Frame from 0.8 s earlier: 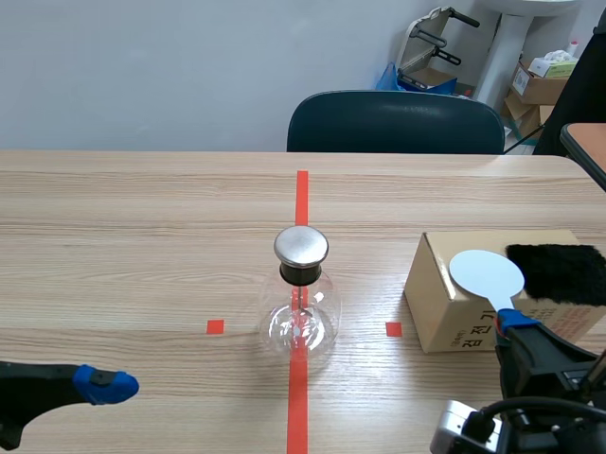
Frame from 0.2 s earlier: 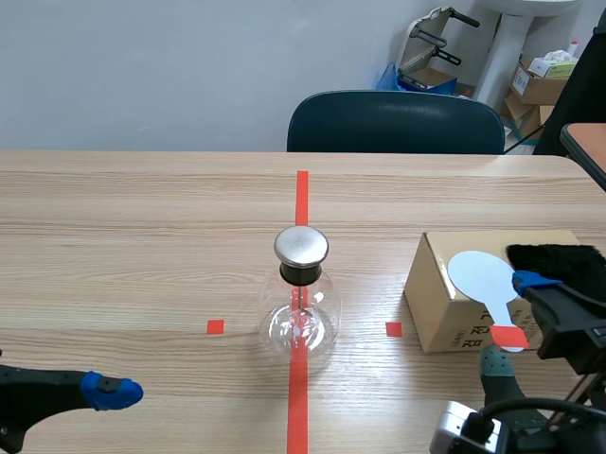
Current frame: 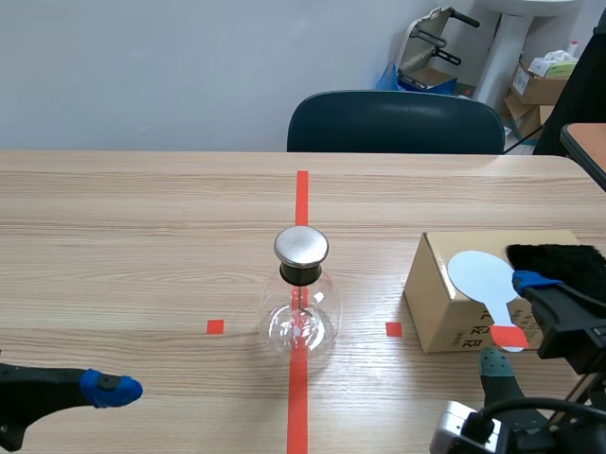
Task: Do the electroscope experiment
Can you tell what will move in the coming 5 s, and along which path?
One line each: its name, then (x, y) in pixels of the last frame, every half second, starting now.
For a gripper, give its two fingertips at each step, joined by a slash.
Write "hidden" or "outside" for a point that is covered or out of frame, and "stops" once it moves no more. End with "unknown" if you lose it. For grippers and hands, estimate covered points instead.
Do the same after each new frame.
robot's left gripper: (135, 401)/outside (133, 391)/outside (133, 391)/outside (133, 391)/outside (133, 389)/outside (133, 389)/outside (133, 389)/outside (133, 389)/outside (133, 389)/outside (135, 392)/outside (144, 330)/(164, 382)
robot's right gripper: (488, 357)/(523, 290) (488, 358)/(522, 291) (488, 358)/(522, 291) (488, 358)/(522, 291) (488, 358)/(522, 291) (488, 358)/(522, 291) (488, 358)/(522, 291) (488, 358)/(522, 291) (488, 358)/(522, 291) (490, 361)/(531, 293) (471, 390)/(562, 305)

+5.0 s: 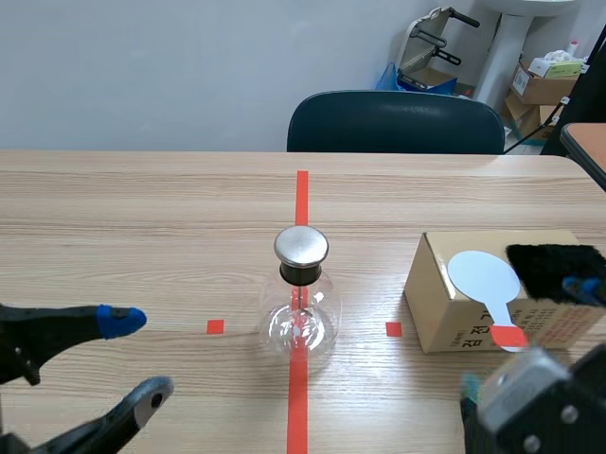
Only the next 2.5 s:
robot's left gripper: (144, 330)/(164, 382) (63, 229)/(98, 256) outside/(33, 279) outside outside outside
robot's right gripper: (471, 390)/(562, 305) (423, 208)/(541, 134) (381, 161)/(481, 97) (373, 222)/(463, 150) (370, 214)/(462, 142) (367, 204)/(461, 131)

